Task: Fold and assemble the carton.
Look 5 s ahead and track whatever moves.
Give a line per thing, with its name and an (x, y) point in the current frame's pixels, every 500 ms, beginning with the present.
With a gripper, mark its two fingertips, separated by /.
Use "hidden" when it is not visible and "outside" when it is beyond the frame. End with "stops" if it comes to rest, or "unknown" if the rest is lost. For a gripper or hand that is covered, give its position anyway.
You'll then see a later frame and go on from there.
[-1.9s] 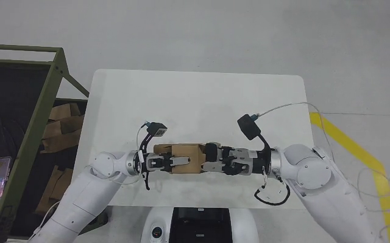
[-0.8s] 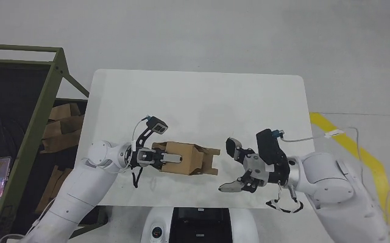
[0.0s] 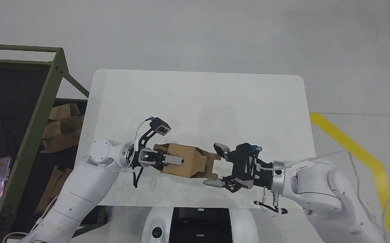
right gripper: (203, 182)/(214, 145) (209, 165)/(214, 147) (211, 155)/(212, 150) (208, 161)/(205, 154) (202, 164)/(199, 156) (200, 165)/(197, 154) (200, 168)/(197, 153) (200, 169)/(196, 152) (200, 173)/(205, 157) (207, 181)/(212, 164) (203, 179)/(210, 162)

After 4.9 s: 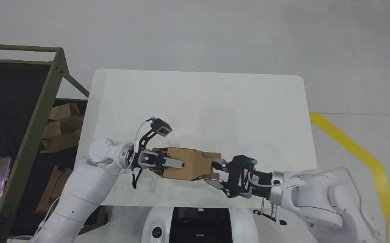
left gripper: (184, 165)/(181, 161) (185, 165)/(182, 162) (185, 163)/(182, 159) (185, 161)/(182, 157) (186, 160)/(182, 156) (188, 161)/(184, 156) (190, 163)/(185, 156) (191, 164)/(186, 156) stops
right gripper: (204, 180)/(211, 163) (199, 177)/(203, 157) (201, 174)/(207, 155) (204, 171)/(210, 152) (207, 169)/(215, 149) (209, 170)/(224, 144) (212, 171)/(233, 139) (211, 170)/(232, 138) (208, 166)/(224, 141) (204, 163)/(217, 144) (203, 165)/(210, 150)

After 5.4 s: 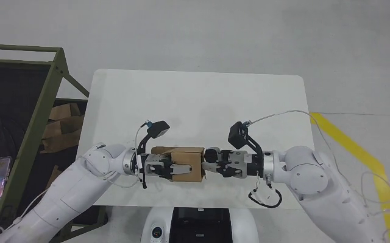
brown cardboard carton: (184, 163) (184, 164) (184, 164) (184, 162) (182, 159) (180, 156) (181, 156) (183, 157) (185, 158) (186, 157) (184, 155)
left gripper: (192, 169)/(186, 160) (192, 170)/(187, 160) (193, 171)/(187, 161) (191, 169)/(186, 159) (189, 165)/(184, 156) (187, 162)/(182, 153) (188, 163)/(183, 154) (190, 167)/(185, 158) (193, 171)/(188, 161) (193, 172)/(188, 161) (189, 170)/(185, 157)
right gripper: (201, 165)/(205, 154) (200, 167)/(203, 156) (199, 168)/(201, 158) (198, 168)/(199, 157) (202, 168)/(206, 154) (215, 175)/(224, 148) (225, 177)/(237, 144) (230, 171)/(244, 141) (236, 165)/(251, 138) (246, 159)/(260, 137) (247, 157)/(261, 137)

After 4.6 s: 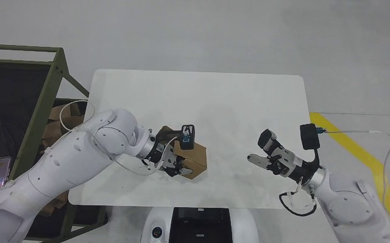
brown cardboard carton: (186, 157) (183, 155) (180, 152) (181, 151) (182, 149) (184, 146) stops
left gripper: (193, 172)/(188, 162) (188, 169)/(184, 156) (184, 166)/(181, 151) (181, 163)/(181, 147) (182, 160)/(183, 144) (183, 159)/(185, 142) (184, 160)/(186, 138) (185, 163)/(183, 134) (185, 165)/(180, 126) (166, 152)/(156, 125) (163, 153)/(152, 126)
right gripper: (247, 157)/(261, 137) (247, 157)/(261, 137) (247, 157)/(261, 137) (247, 157)/(261, 137) (247, 157)/(261, 137) (247, 157)/(261, 137) (247, 157)/(261, 137) (247, 157)/(261, 137) (239, 157)/(258, 137) (212, 161)/(239, 137) (197, 157)/(224, 137)

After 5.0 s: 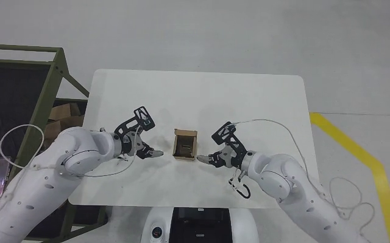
left gripper: (163, 153)/(152, 126) (166, 153)/(153, 126) (173, 148)/(156, 125) (180, 144)/(159, 123) (180, 145)/(161, 123) (181, 145)/(162, 124) (181, 146)/(164, 124) (183, 148)/(166, 125) (184, 148)/(167, 125) (184, 148)/(168, 125) (183, 145)/(165, 123)
right gripper: (197, 157)/(224, 137) (195, 157)/(222, 137) (190, 152)/(216, 133) (184, 147)/(210, 128) (190, 146)/(213, 126) (195, 145)/(219, 127) (195, 146)/(222, 126) (191, 148)/(219, 125) (189, 149)/(217, 126) stops

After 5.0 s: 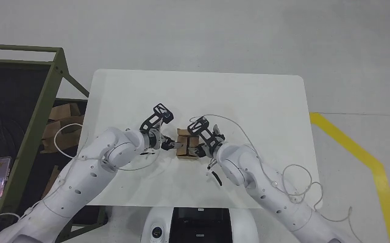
left gripper: (183, 145)/(165, 123) (175, 137)/(153, 117) (180, 131)/(156, 114) (182, 130)/(159, 113) (183, 135)/(162, 116) (185, 138)/(165, 118) (185, 139)/(166, 119) stops
right gripper: (188, 149)/(216, 125) (187, 153)/(213, 126) (188, 161)/(208, 131) (189, 159)/(209, 130) (190, 153)/(214, 127) (190, 151)/(215, 125) (189, 150)/(215, 124) stops

